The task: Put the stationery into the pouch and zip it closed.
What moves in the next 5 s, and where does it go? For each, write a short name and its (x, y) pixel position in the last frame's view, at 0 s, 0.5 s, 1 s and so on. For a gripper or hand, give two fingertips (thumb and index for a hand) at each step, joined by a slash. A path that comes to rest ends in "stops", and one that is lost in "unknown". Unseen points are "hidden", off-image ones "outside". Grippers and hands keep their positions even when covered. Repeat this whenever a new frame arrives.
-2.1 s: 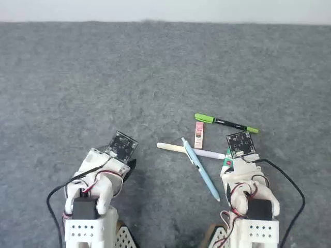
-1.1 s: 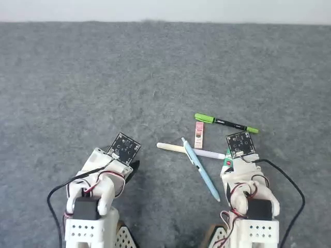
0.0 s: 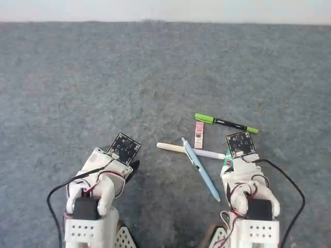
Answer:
translucent blue-edged zipper pouch: hidden (137, 75) (148, 103) (150, 121) stops
right gripper: (234, 158)/(239, 157) (234, 158)/(239, 157) (234, 158)/(239, 157) (234, 158)/(239, 157) (234, 158)/(239, 157) (234, 158)/(239, 157) (236, 156)/(241, 155) (245, 147)/(254, 147) (254, 139)/(266, 139) (213, 141)/(229, 136) (185, 150)/(196, 144)
hand on the left: outside (112, 140)/(92, 121) (121, 149)/(108, 127) (79, 165)/(65, 125) outside outside outside outside outside outside outside

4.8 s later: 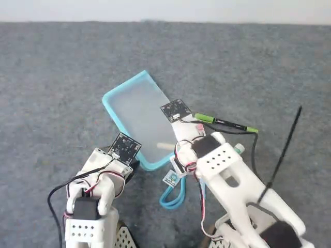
translucent blue-edged zipper pouch: (150, 121) (149, 121) (150, 117) (167, 115) (175, 115) (176, 115) (176, 114) (178, 116) (177, 114) (175, 110) (175, 107)
light blue pen: (202, 168) (195, 169) (205, 162) (226, 150) (233, 144) stops
small pink box: (202, 134) (202, 134) hidden (203, 131) (203, 131) (203, 131) (204, 132) (204, 132) (201, 131) (197, 130) (194, 129)
green and white glue stick: (228, 160) (228, 160) hidden (237, 161) stops
right gripper: (183, 151)/(198, 144) (188, 148)/(193, 146) (203, 136)/(208, 134) (229, 124)/(234, 124) (241, 118)/(248, 119) (227, 119)/(237, 118) (228, 117)/(234, 117) (232, 118)/(238, 118) (230, 120)/(235, 120) (226, 122)/(231, 121) (227, 122)/(233, 122)

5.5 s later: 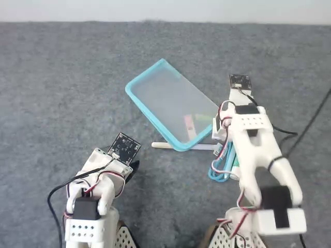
translucent blue-edged zipper pouch: (175, 105) (175, 105) (174, 104) (182, 103) (187, 105) (164, 106) (161, 111) stops
cream and lilac pen: (186, 147) (186, 147) (186, 147) (186, 147) (186, 147) (183, 146) (183, 146) (182, 146) (179, 146) stops
right gripper: (230, 123)/(235, 122) (227, 119)/(235, 119) (220, 116)/(227, 115) (229, 118)/(234, 118) (234, 120)/(239, 119) (209, 126)/(214, 124) (205, 129)/(217, 127) (214, 131)/(225, 129) (219, 132)/(227, 130) (223, 134)/(229, 132) (225, 135)/(230, 134)

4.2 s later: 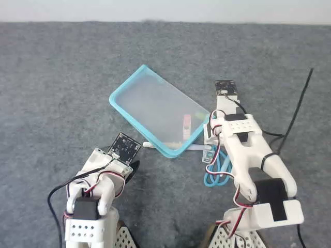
left gripper: (112, 147)/(139, 161) (112, 147)/(139, 161) (112, 147)/(139, 161) (112, 147)/(139, 161) (112, 147)/(139, 161) (113, 156)/(139, 170) (112, 154)/(138, 167) (85, 130)/(115, 138) (76, 130)/(107, 136) (88, 122)/(120, 123) (114, 107)/(146, 106)
right gripper: (221, 133)/(228, 131) (224, 134)/(229, 133) (227, 136)/(231, 135) (231, 130)/(236, 129) (235, 125)/(240, 124) (228, 128)/(233, 127) (226, 132)/(230, 131) stops

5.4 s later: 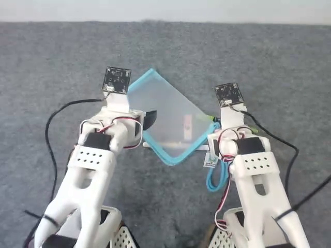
translucent blue-edged zipper pouch: (164, 116) (164, 116) (164, 115) (159, 109) (147, 104) (135, 99) (118, 101) (111, 106) (117, 105) (124, 103) (132, 100)
left gripper: (126, 109)/(157, 111) (127, 109)/(158, 110) (127, 108)/(158, 109) (129, 107)/(160, 108) (136, 112)/(166, 116) (144, 118)/(172, 123) (147, 122)/(174, 129) (149, 123)/(174, 131) (147, 119)/(173, 127) (140, 113)/(167, 119) (132, 106)/(162, 112)
right gripper: (225, 135)/(230, 134) (225, 135)/(230, 134) (224, 131)/(229, 130) (220, 118)/(224, 117) (207, 107)/(212, 106) (193, 97)/(199, 95) (176, 104)/(181, 101) (173, 123)/(177, 120) (179, 134)/(183, 131) (184, 136)/(188, 133) (190, 137)/(194, 134)

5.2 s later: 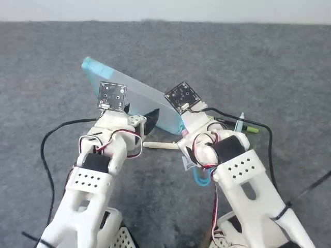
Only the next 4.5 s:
translucent blue-edged zipper pouch: (134, 99) (134, 99) (134, 99) (134, 99) (133, 100) (131, 106) (132, 115) (136, 121) (147, 115) (147, 114)
left gripper: (129, 104)/(159, 109) (129, 104)/(159, 109) (129, 104)/(159, 109) (128, 103)/(158, 108) (112, 101)/(143, 102) (95, 99)/(127, 96) (102, 102)/(134, 101) (106, 105)/(137, 105) (101, 111)/(131, 105) (116, 114)/(147, 116)
right gripper: (192, 137)/(196, 135) (191, 138)/(195, 135) (191, 138)/(195, 135) (192, 137)/(196, 134) (194, 134)/(198, 131) (192, 133)/(196, 130) (191, 136)/(195, 133) (193, 136)/(197, 133) (208, 126)/(213, 124) (208, 125)/(213, 123)

